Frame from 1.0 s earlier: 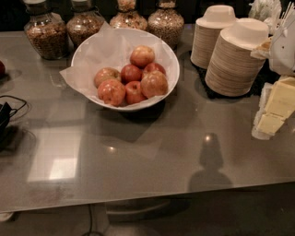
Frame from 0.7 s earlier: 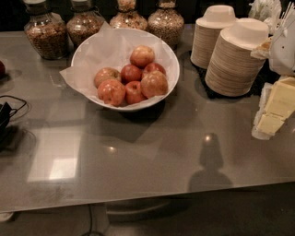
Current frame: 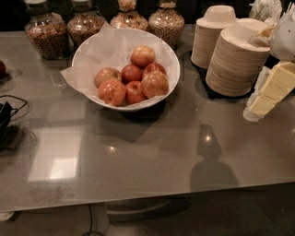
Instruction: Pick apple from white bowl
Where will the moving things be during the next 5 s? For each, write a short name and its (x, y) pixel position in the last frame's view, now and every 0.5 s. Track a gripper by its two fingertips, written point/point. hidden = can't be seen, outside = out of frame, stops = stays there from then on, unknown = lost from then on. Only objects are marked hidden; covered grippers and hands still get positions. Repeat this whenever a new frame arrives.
robot gripper with yellow fingers: (249, 117)/(250, 41) (235, 105)/(236, 33) (232, 105)/(234, 33) (215, 99)/(220, 33) (193, 93)/(198, 33) (180, 96)/(184, 37) (166, 99)/(170, 41) (157, 96)/(161, 46) (153, 88)/(156, 50) (151, 91)/(157, 52) (150, 94)/(157, 56)

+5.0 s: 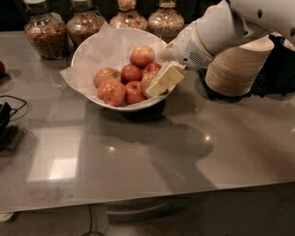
red-yellow apple: (154, 84) (154, 84) (154, 84) (154, 84) (154, 84) (153, 83) (153, 83) (153, 84) (153, 84) (145, 75) (134, 65)
robot gripper with yellow fingers: (150, 94)/(157, 56) (150, 96)/(156, 63) (152, 97)/(157, 71) (149, 98)/(154, 73) (147, 98)/(152, 74) (146, 98)/(152, 75) (147, 97)/(152, 75) (146, 97)/(152, 75) (146, 98)/(152, 76) (140, 91)/(146, 64) (130, 82)/(136, 53)

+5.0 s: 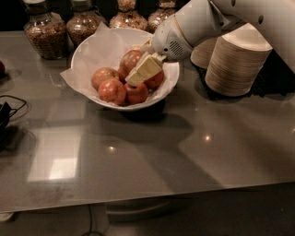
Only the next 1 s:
red-yellow apple: (134, 65) (128, 47) (123, 30)
robot gripper with yellow fingers: (130, 82)/(136, 53) (125, 67)/(131, 35) (120, 52)/(126, 18)

